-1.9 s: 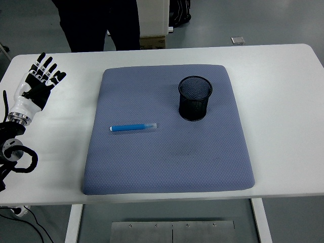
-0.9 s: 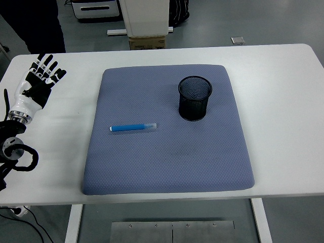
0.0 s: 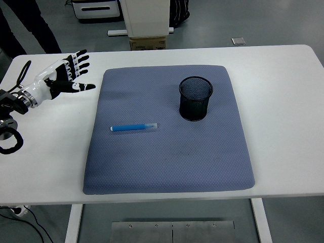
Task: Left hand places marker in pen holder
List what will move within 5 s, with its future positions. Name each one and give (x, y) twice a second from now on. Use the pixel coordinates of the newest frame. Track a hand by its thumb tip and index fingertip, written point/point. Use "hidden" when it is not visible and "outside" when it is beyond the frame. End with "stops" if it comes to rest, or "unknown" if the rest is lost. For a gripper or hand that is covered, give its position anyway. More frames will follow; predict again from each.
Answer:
black and white robot hand: (95, 87)/(88, 71) (110, 103)/(117, 63) (114, 131)/(138, 92) (125, 138)/(154, 102) (128, 139)/(160, 105) (124, 139)/(157, 107) (120, 143)/(153, 114) (123, 140)/(148, 125) (129, 139)/(148, 129) (132, 138)/(149, 131) (134, 137)/(148, 133)

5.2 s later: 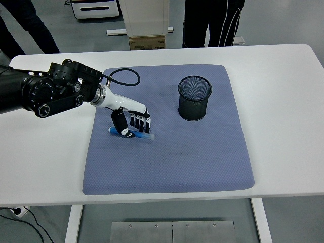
blue marker: (132, 134) (132, 134) (133, 136) (133, 136) (133, 136) (133, 136) (133, 137) (136, 135) (136, 130) (137, 124) (142, 115)
black and white robot hand: (135, 136)/(147, 133) (136, 137)/(147, 135) (137, 137)/(146, 136) (137, 137)/(151, 134) (139, 140)/(154, 137) (139, 143)/(154, 140) (140, 143)/(152, 142) (139, 142)/(148, 143) (138, 137)/(146, 139) (139, 131)/(147, 133) (144, 122)/(152, 123)

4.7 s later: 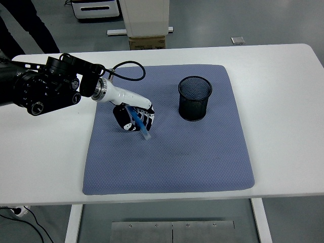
blue marker: (138, 122) (145, 110) (157, 98) (178, 92) (197, 91) (203, 86) (206, 78) (214, 74) (212, 70) (196, 91) (192, 101)
black and white robot hand: (140, 129)/(148, 131) (146, 117)/(155, 118) (160, 106)/(168, 106) (182, 100)/(192, 99) (203, 98)/(212, 96) (210, 93)/(219, 88) (214, 84)/(223, 77) (223, 77)/(230, 69) (219, 73)/(225, 63) (219, 74)/(217, 43) (192, 60)/(182, 22)

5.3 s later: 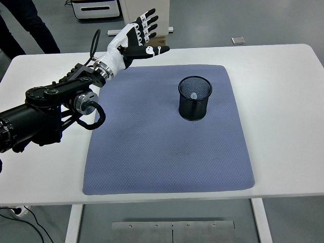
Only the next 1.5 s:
black and white robot hand: (169, 48)/(154, 10) (112, 53)/(96, 30) (69, 59)/(55, 52) (61, 66)/(47, 60)

